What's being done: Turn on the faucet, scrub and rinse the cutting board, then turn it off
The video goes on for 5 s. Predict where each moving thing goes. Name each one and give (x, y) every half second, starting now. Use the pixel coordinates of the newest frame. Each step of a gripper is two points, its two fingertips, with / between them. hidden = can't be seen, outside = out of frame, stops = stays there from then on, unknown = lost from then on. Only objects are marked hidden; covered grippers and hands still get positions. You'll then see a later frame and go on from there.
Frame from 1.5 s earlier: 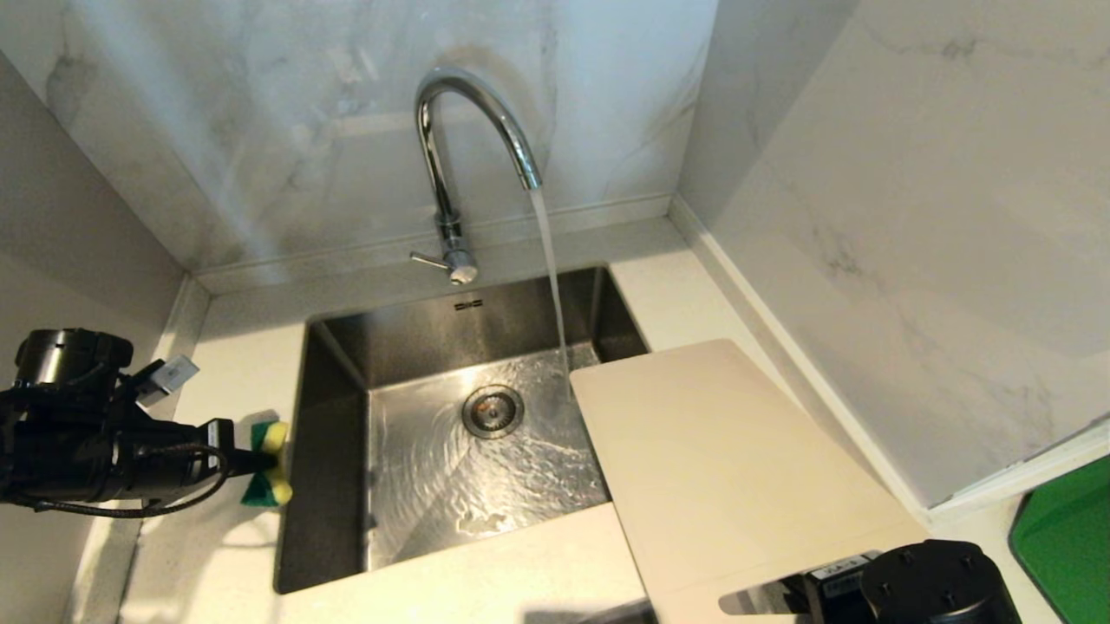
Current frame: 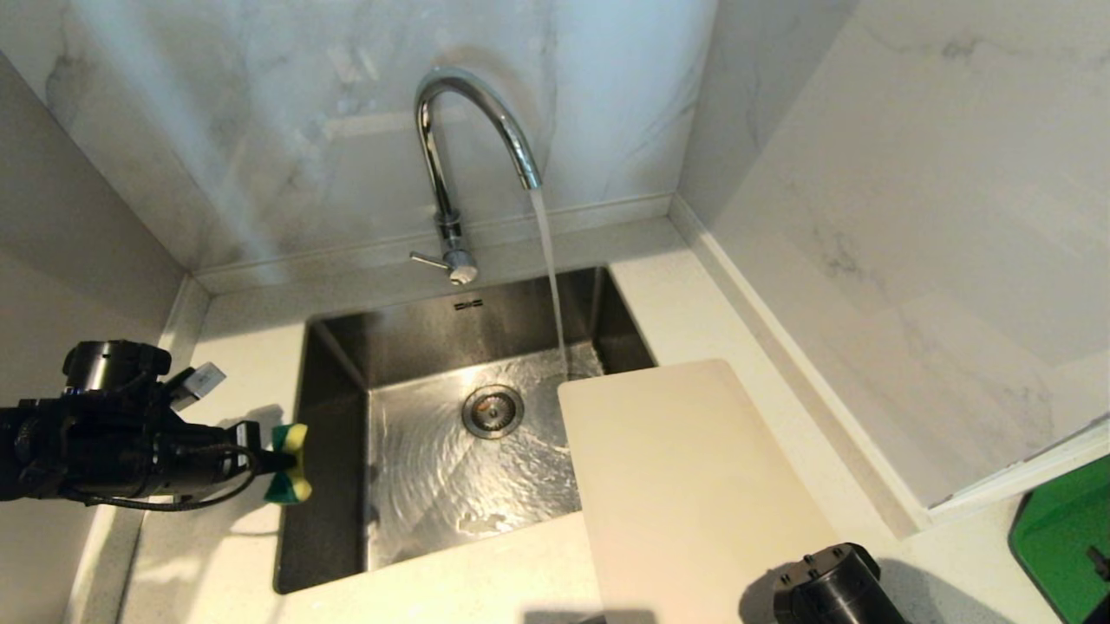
green and yellow sponge: (288, 463) (293, 462) (298, 462) (303, 461) (308, 460) (311, 454) (311, 447) (308, 441) (305, 434) (298, 431) (288, 430)
robot's left gripper: (286, 466)/(287, 466) (291, 463)/(292, 462) (297, 462)/(297, 462) (299, 465)/(301, 465) (304, 463)/(305, 463) (308, 458)/(309, 457) (308, 450)/(309, 449) (304, 442)/(305, 441) (297, 435)/(299, 434) (295, 437)/(296, 436) (285, 433)/(286, 432)
robot's right gripper: outside outside outside outside outside outside outside outside/(719, 589) (713, 596)/(716, 513) (712, 471)/(713, 470) (730, 323)/(732, 321)

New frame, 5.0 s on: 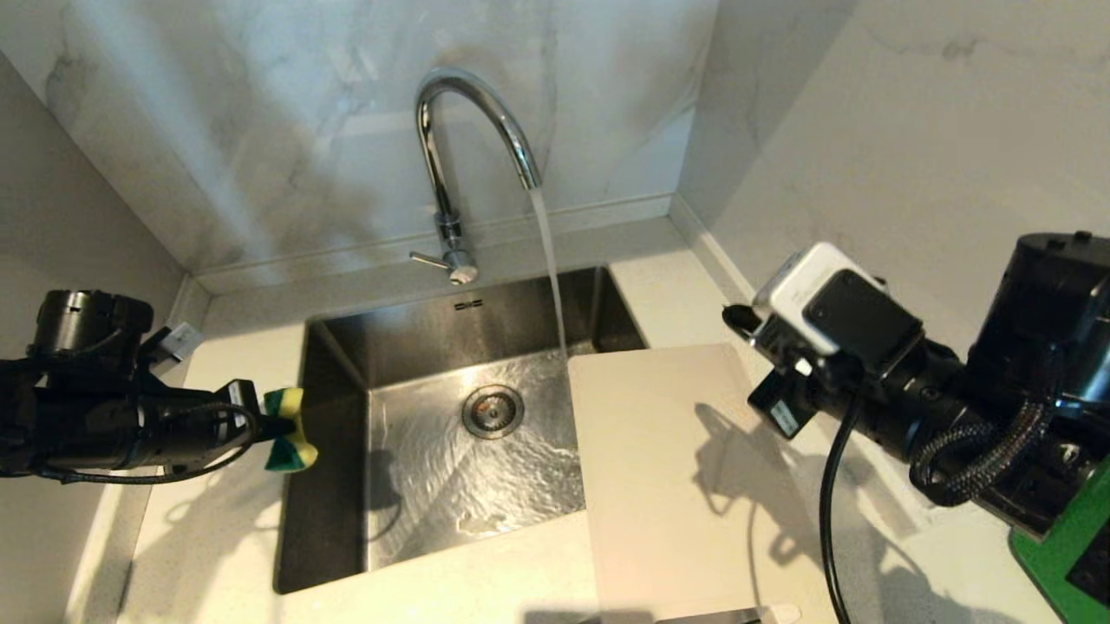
green and yellow sponge: (288, 430) (289, 430) (289, 431) (290, 432) (290, 435) (295, 439) (300, 445) (305, 451) (311, 455) stops
robot's left gripper: (285, 433)/(286, 432) (285, 430)/(286, 430) (286, 432)/(287, 432) (286, 434)/(287, 434) (286, 438)/(287, 437) (292, 442)/(293, 441) (295, 444)/(297, 444) (303, 453)/(304, 452) (307, 458)/(308, 458) stops
robot's right gripper: (730, 323)/(732, 321) (797, 240)/(798, 239) (875, 190)/(876, 190) (959, 203)/(961, 203) (1033, 316)/(1035, 316) (1099, 469)/(1102, 469) outside outside outside outside outside

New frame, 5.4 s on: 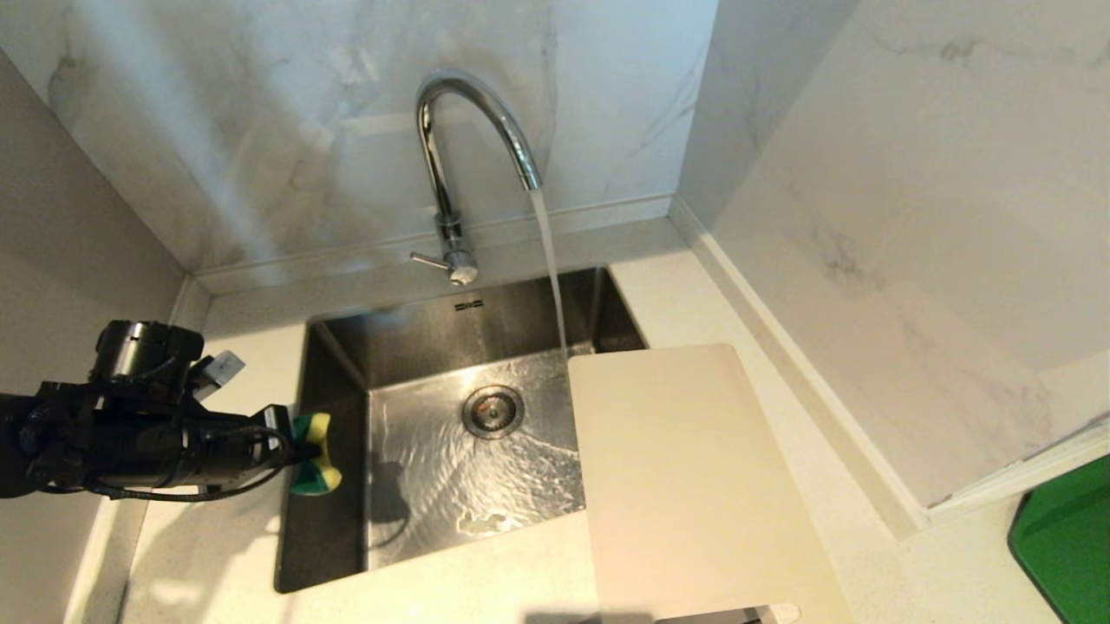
green and yellow sponge: (314, 454) (283, 457) (252, 459) (229, 464) (236, 477) (251, 468) stops
robot's left gripper: (311, 456)/(312, 455) (294, 438)/(295, 438) (254, 426)/(256, 426) (229, 467)/(230, 467) (209, 484)/(242, 476) (172, 457)/(241, 440) (216, 386)/(280, 357) (371, 233)/(374, 229) (421, 222)/(422, 221) (439, 263)/(439, 263) (453, 272)/(454, 271)

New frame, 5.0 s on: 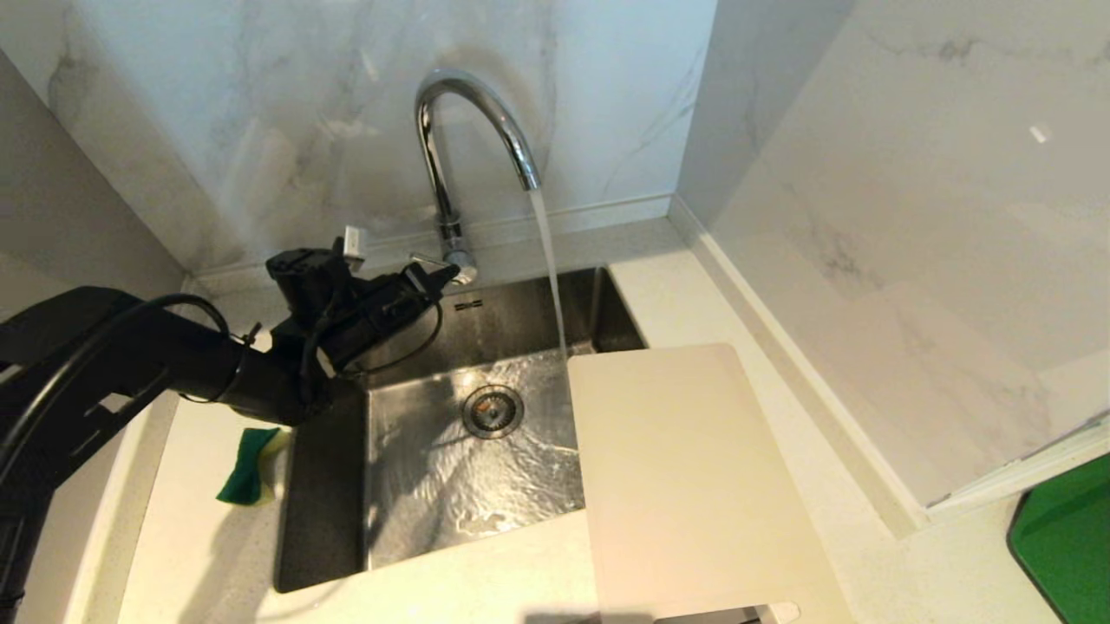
robot's left gripper: (453, 272)/(454, 271) (451, 269)/(452, 269) (444, 265)/(444, 264) (432, 253)/(432, 252) (425, 250)/(426, 249) (437, 253)/(437, 252) (439, 252)/(439, 251) (352, 246)/(353, 246) (247, 250)/(248, 249) (152, 248)/(154, 248) (103, 294)/(104, 294)

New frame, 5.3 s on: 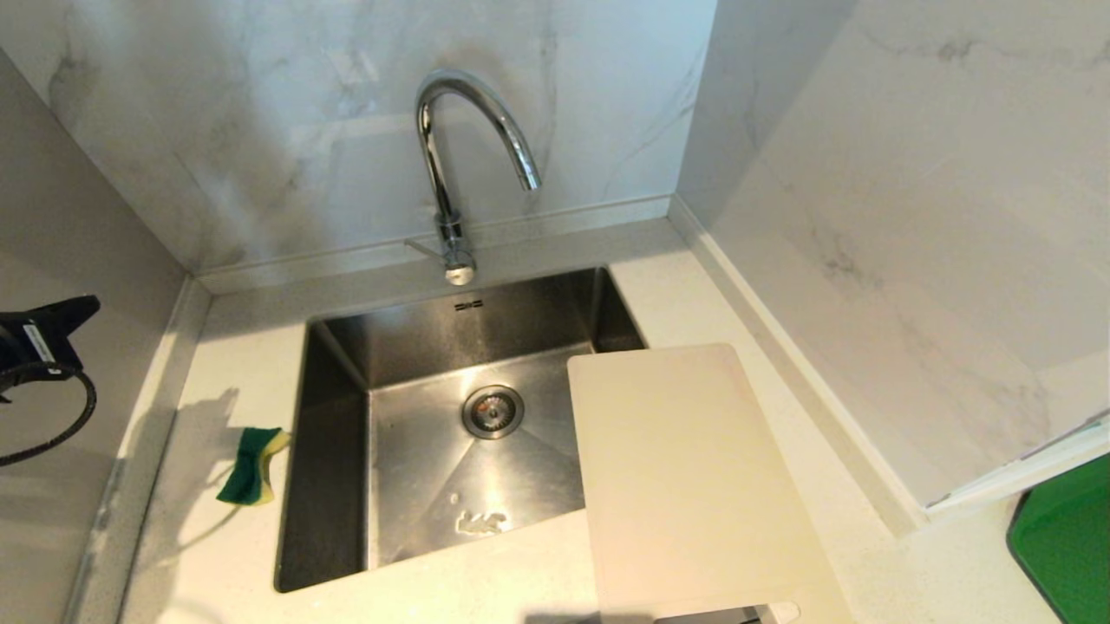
robot's left gripper: (90, 312)/(91, 311) (71, 356)/(73, 356) (47, 416)/(49, 416) (17, 467)/(19, 467) outside outside outside outside outside outside outside

